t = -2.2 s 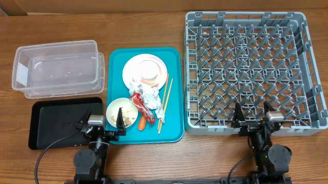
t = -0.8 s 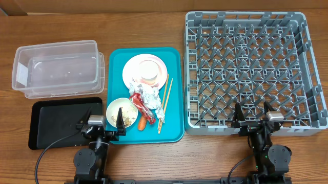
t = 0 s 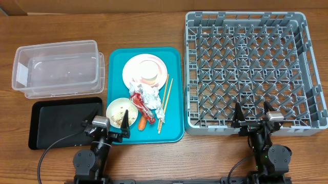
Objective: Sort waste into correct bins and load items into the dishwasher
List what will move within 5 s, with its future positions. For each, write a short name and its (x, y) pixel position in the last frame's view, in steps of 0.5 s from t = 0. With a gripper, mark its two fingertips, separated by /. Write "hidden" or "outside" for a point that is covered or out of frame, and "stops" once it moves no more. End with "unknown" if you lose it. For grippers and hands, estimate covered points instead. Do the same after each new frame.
robot's left gripper: (100, 106)/(127, 110) (98, 105)/(126, 111) (102, 94)/(129, 94) (120, 93)/(141, 90) (119, 106)/(137, 100) (122, 104)/(138, 99) (126, 103)/(143, 100) (124, 101)/(143, 99) (125, 101)/(143, 98) (126, 101)/(144, 98) (129, 102)/(147, 99)

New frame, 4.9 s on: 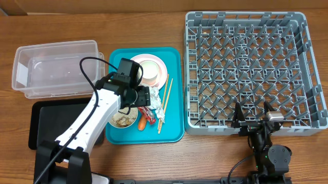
red snack wrapper: (142, 108) (143, 108) (143, 108) (143, 105) (132, 89) (99, 79) (66, 69) (58, 66) (57, 65) (59, 67) (55, 68)
robot's left gripper: (130, 102)/(147, 99) (127, 102)/(144, 100) (130, 103)/(142, 102) (134, 105)/(134, 105) (123, 73)/(123, 73) (68, 66)/(68, 66) (44, 73)/(44, 73) (39, 72)/(39, 72) (40, 68)/(40, 68) (43, 74)/(46, 69) (33, 69)/(42, 57)

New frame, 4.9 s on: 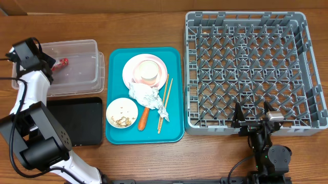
red snack wrapper: (56, 66) (52, 73) hidden (52, 73) stops
robot's left gripper: (36, 70)/(43, 61) (36, 73)/(50, 56) (83, 78)/(96, 61) (114, 84)/(136, 77) (151, 87)/(162, 87) (158, 87)/(168, 87) (151, 94)/(165, 93) (149, 98)/(163, 95) (147, 96)/(160, 93) stops

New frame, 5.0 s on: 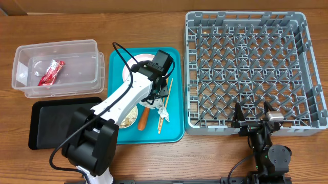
twisted crumpled white paper: (155, 103) (155, 103) (156, 106) (141, 96) (127, 86) (104, 77) (88, 76) (79, 76) (77, 75) stops
robot's left gripper: (148, 95)/(160, 93) (148, 96)/(159, 93) (153, 96)/(153, 96) (153, 90)/(153, 90) (129, 70)/(129, 70) (87, 64)/(87, 64) (74, 66)/(74, 66) (71, 71)/(75, 65) (66, 68)/(79, 58) (87, 74)/(99, 65) (125, 77)/(138, 74)

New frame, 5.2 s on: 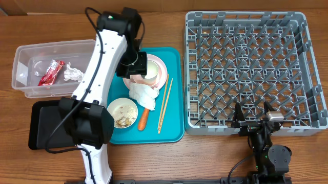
crumpled white napkin: (143, 95) (143, 95) (143, 95) (144, 97) (144, 98) (139, 91) (111, 73) (91, 67) (83, 71) (76, 75) (75, 76)
robot's left gripper: (130, 78)/(144, 77) (130, 79)/(144, 78) (131, 91)/(144, 90) (132, 96)/(143, 95) (137, 97)/(137, 97) (136, 88)/(136, 88) (112, 71)/(112, 71) (68, 63)/(68, 63) (71, 64)/(71, 64) (73, 66)/(84, 52) (88, 72)/(96, 62)

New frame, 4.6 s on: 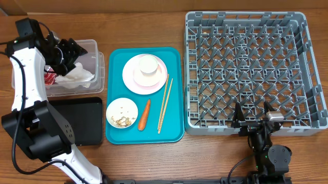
robot's left gripper: (77, 66)/(87, 52) (91, 75)/(100, 65) (123, 87)/(133, 84) (140, 98)/(144, 98) (139, 106)/(145, 107) (141, 109)/(148, 110) (143, 108)/(150, 110) (142, 107)/(150, 109) (141, 112)/(149, 113) stops

